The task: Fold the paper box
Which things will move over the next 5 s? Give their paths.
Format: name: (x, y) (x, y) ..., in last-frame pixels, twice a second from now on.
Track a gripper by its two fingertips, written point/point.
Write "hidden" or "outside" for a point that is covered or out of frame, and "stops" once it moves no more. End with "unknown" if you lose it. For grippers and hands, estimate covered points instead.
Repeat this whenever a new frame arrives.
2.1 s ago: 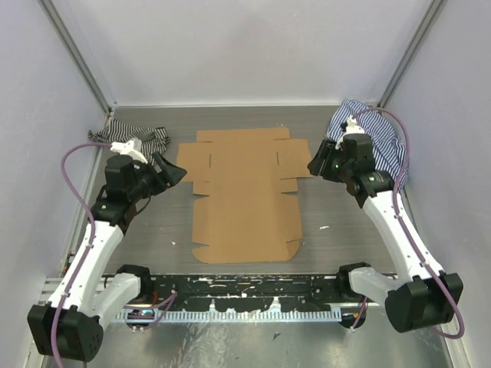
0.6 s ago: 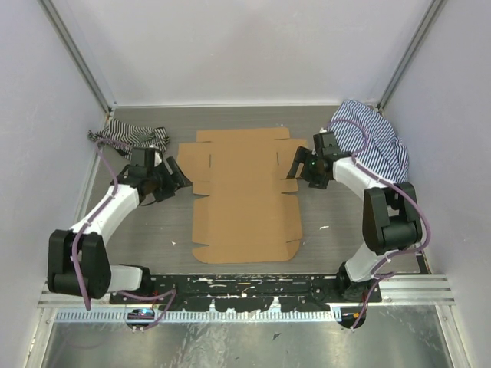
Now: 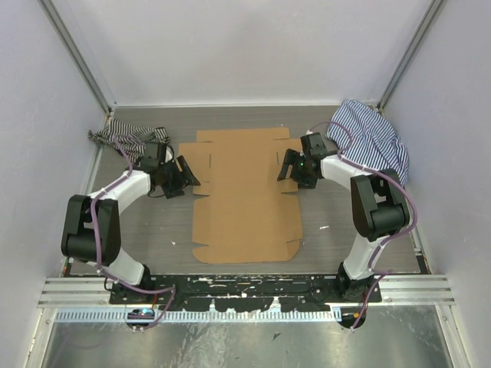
flat brown cardboard box blank: (245, 193) (242, 193) (242, 192) (242, 192) (242, 192) (242, 192) (241, 192) (239, 192) (236, 190) (233, 188) (232, 185)
robot's left gripper: (184, 193)/(199, 183) (190, 188)/(205, 181) (191, 188)/(206, 181) (191, 188)/(206, 181) (188, 190)/(203, 183) (184, 190)/(201, 183) (186, 192)/(202, 186) (191, 189)/(204, 183) (202, 182)/(215, 177) (205, 186)/(217, 181) (206, 184)/(218, 179)
robot's right gripper: (279, 179)/(298, 186) (273, 174)/(293, 180) (261, 167)/(281, 171) (259, 175)/(280, 178) (279, 177)/(302, 183) (273, 177)/(295, 183) (272, 180)/(293, 185) (271, 180)/(293, 185) (263, 172)/(284, 177) (261, 172)/(282, 177) (245, 167)/(266, 169)

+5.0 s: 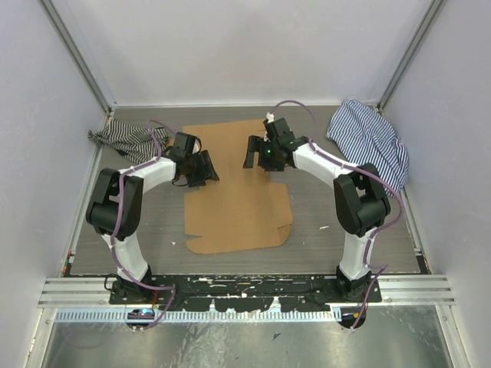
flat brown cardboard box blank: (232, 185) (233, 183) (235, 187) (237, 190) (238, 192) (242, 200) (246, 208) (248, 214) (248, 219) stops
robot's left gripper: (206, 184)/(218, 179) (207, 183)/(219, 178) (208, 186)/(220, 182) (189, 182)/(210, 176) (171, 179)/(190, 169) (181, 177)/(198, 169) (189, 179)/(206, 171) (188, 196)/(208, 189) (182, 153)/(203, 143) (187, 158)/(206, 149) (189, 157)/(207, 149)
robot's right gripper: (245, 167)/(266, 169) (242, 175)/(262, 177) (247, 177)/(267, 179) (265, 171)/(288, 173) (284, 138)/(305, 144) (280, 146)/(281, 146) (289, 162)/(290, 162) (294, 178)/(299, 179) (280, 130)/(303, 135) (278, 141)/(299, 147) (277, 139)/(296, 143)

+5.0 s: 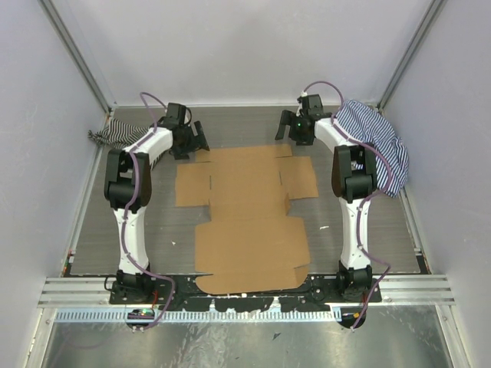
robot's left gripper: (189, 157)/(207, 149) (193, 154)/(210, 147) (194, 154)/(210, 147) (195, 155)/(211, 147) (195, 155)/(211, 147) (194, 158)/(210, 150) (200, 156)/(214, 148) (188, 154)/(205, 148) (192, 157)/(209, 152) (197, 155)/(213, 149) (203, 153)/(218, 146)
robot's right gripper: (277, 139)/(296, 143) (272, 141)/(289, 145) (270, 145)/(287, 149) (257, 145)/(273, 148) (254, 152)/(270, 155) stops

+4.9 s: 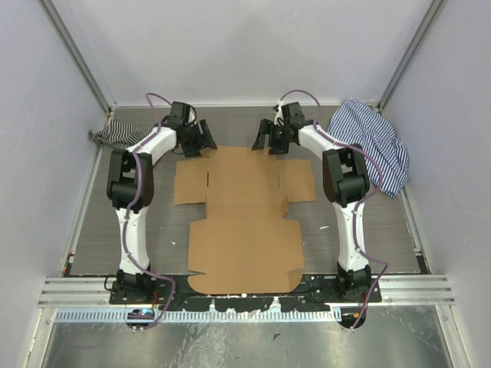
robot's left gripper: (201, 154)/(216, 147) (200, 151)/(216, 144) (186, 152)/(203, 146) (189, 149)/(208, 150) (189, 147)/(208, 150) (190, 150)/(209, 151) (194, 153)/(209, 152) (190, 155)/(209, 152) stops

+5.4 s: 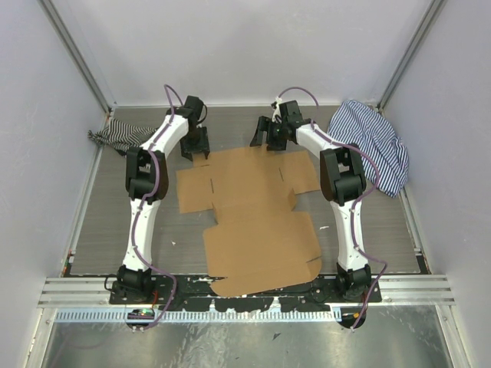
flat brown cardboard box blank: (254, 219) (257, 218) stops
robot's left gripper: (193, 160)/(206, 158) (194, 156)/(207, 154) (199, 153)/(211, 150) (219, 142)/(229, 138) (206, 154)/(219, 149) (190, 160)/(204, 152) (193, 159)/(206, 152) (199, 152)/(211, 147) (215, 145)/(227, 140) (217, 150)/(228, 145) (199, 144)/(214, 138)

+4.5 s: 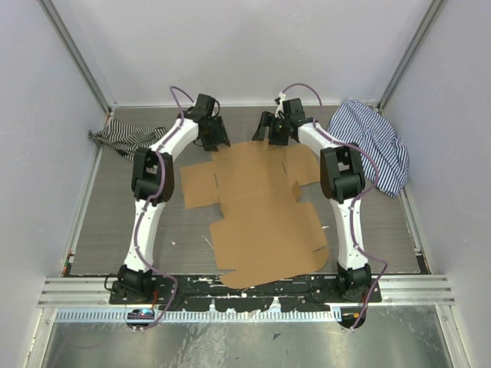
robot's left gripper: (217, 150)/(228, 145) (197, 143)/(212, 137) (179, 180)/(198, 172) (175, 190)/(195, 178) (181, 189)/(200, 176) (180, 154)/(198, 143) (180, 159)/(198, 149) stops
robot's right gripper: (253, 142)/(269, 146) (259, 145)/(277, 148) (293, 161)/(316, 167) (312, 169)/(335, 179) (308, 169)/(329, 179) (285, 132)/(306, 135) (281, 141)/(293, 141) (276, 141)/(289, 141) (273, 133)/(286, 133) (274, 135)/(283, 135) (280, 138)/(280, 138)

